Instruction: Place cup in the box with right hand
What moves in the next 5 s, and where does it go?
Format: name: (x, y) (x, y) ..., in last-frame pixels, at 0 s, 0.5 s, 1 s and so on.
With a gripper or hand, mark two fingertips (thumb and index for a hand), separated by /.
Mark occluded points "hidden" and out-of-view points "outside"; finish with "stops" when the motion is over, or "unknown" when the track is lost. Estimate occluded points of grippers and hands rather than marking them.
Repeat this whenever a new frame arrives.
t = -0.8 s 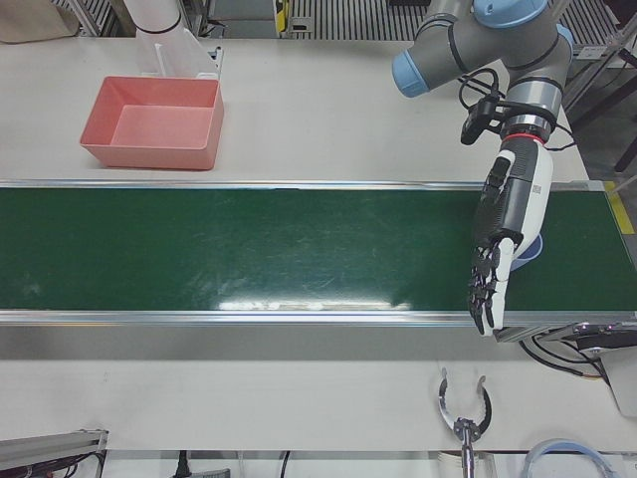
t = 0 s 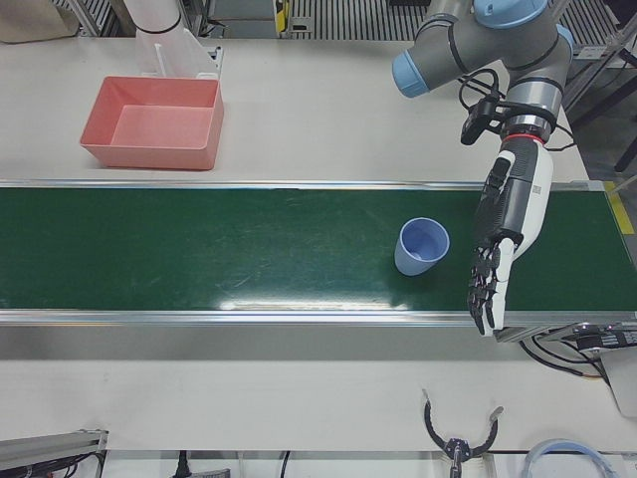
blue plastic cup: (422, 246) (360, 245) (298, 245) (237, 245) (176, 245) (116, 245) (88, 245) hidden hidden hidden hidden

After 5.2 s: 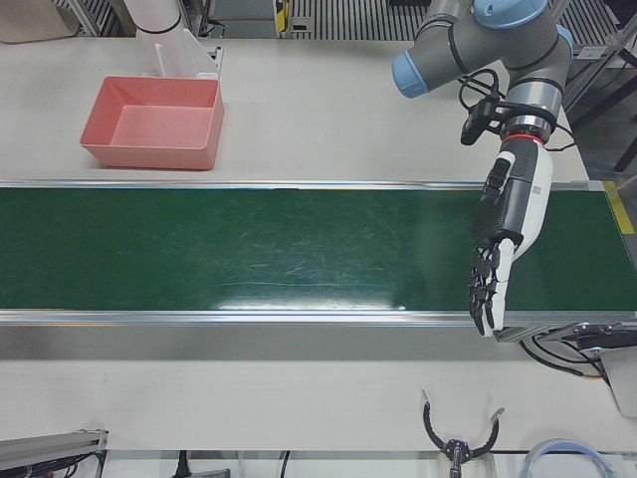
blue plastic cup: hidden hidden hidden hidden (9, 75) (65, 91) (113, 102) (153, 109) stops
left robot hand: outside outside outside outside (15, 50)/(17, 86) (75, 72)/(78, 96) (92, 66)/(98, 102) (68, 33)/(77, 102) outside outside outside
two-pronged claw gripper: (423, 390)/(503, 409) (423, 390)/(503, 409) (423, 390)/(503, 409) (423, 390)/(503, 409) (423, 390)/(503, 409) (423, 390)/(503, 409) (423, 390)/(503, 409) (423, 390)/(503, 409) (425, 397)/(506, 417) (426, 401)/(509, 423) outside

